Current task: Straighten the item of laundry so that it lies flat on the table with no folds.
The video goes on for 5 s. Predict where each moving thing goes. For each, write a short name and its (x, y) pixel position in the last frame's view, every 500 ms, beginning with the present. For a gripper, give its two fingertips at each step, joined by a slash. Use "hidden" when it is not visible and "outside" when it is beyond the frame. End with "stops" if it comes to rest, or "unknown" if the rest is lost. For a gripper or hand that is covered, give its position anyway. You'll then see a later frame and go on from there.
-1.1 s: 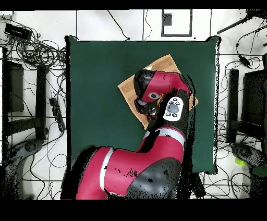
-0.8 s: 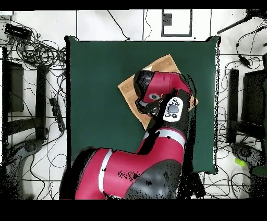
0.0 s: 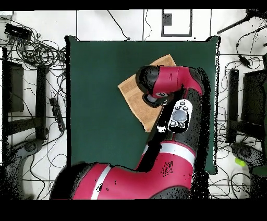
gripper: (170, 106)/(170, 106) (176, 106)/(176, 106) (192, 111)/(192, 111) (191, 111)/(191, 111) (179, 107)/(179, 107) (173, 106)/(173, 106) (166, 109)/(166, 109) (155, 110)/(155, 110) (143, 115)/(143, 115) (145, 123)/(145, 123) (157, 126)/(157, 126)

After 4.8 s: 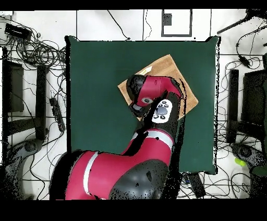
gripper: (151, 124)/(151, 124) (161, 126)/(161, 126) (162, 126)/(162, 126) (162, 126)/(162, 126) (162, 126)/(162, 126) (163, 124)/(163, 124) (163, 121)/(163, 121) (162, 115)/(162, 115) (160, 113)/(160, 113) (168, 122)/(168, 122) (184, 127)/(184, 127)

